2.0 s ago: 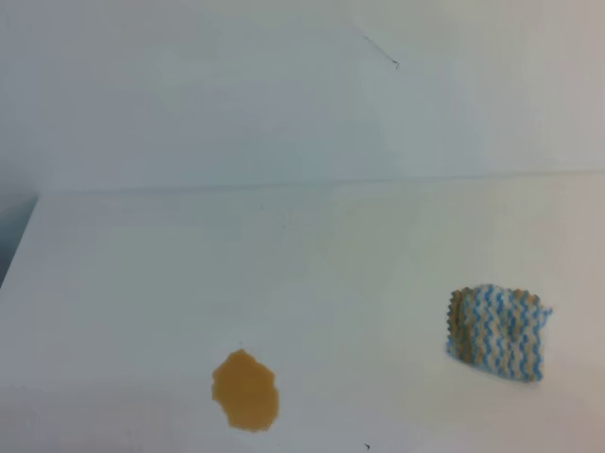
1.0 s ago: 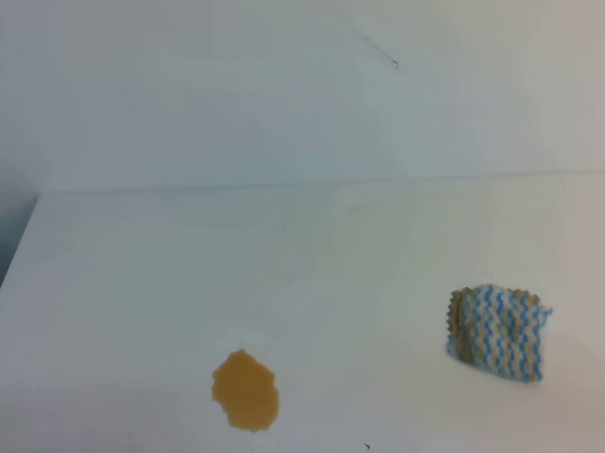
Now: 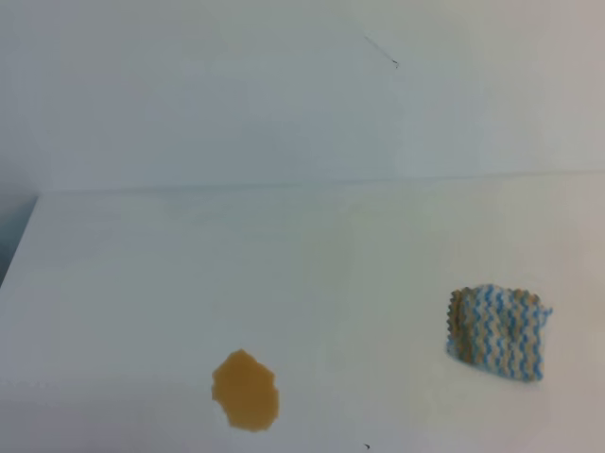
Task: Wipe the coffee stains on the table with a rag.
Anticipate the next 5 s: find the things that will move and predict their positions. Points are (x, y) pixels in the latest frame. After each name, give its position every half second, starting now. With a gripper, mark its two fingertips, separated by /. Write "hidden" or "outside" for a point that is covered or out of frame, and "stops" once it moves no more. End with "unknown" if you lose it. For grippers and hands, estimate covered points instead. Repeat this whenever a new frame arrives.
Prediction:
blue and white wavy-striped rag: (497, 332) (497, 332) (497, 332) (437, 333) (303, 354) (216, 390) (268, 402) (290, 395) (256, 415) (254, 424) (247, 429)
robot's right gripper: outside outside (543, 291)/(544, 291) (460, 312)/(461, 311) (290, 326)/(291, 325) (203, 395)/(204, 395) (280, 373)/(281, 372) (294, 366)/(294, 365) (224, 428)/(224, 428) (193, 425)/(193, 424) (238, 445)/(238, 445)

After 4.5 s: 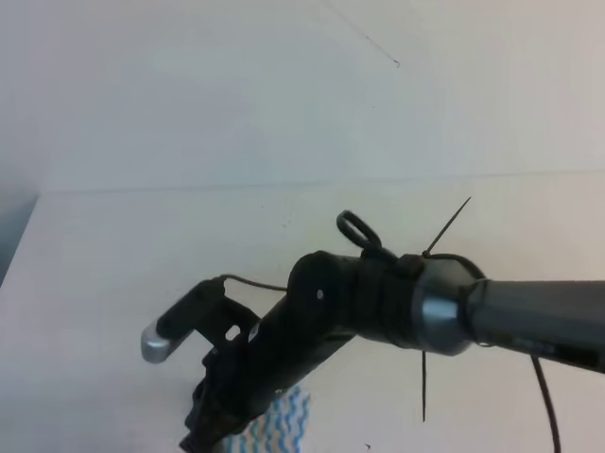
blue and white wavy-striped rag: (254, 424) (247, 429) (239, 434) (235, 425) (237, 395) (239, 366) (289, 349) (341, 335) (351, 332) (351, 332) (390, 338)
robot's right gripper: (193, 425)/(193, 424) (238, 445)/(238, 445) outside outside (415, 394)/(415, 394) (284, 357)/(285, 357) (288, 367)/(289, 366) (413, 312)/(414, 312) (350, 292)/(351, 292) (351, 319)/(352, 319) (390, 353)/(391, 352)

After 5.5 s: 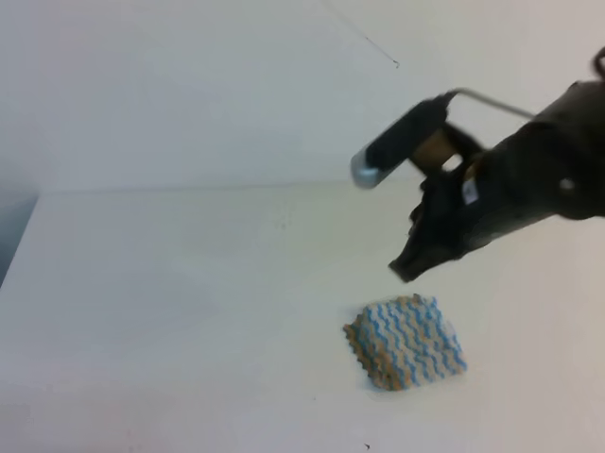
robot's right gripper: (428, 231)/(429, 230) outside outside outside outside outside outside stops

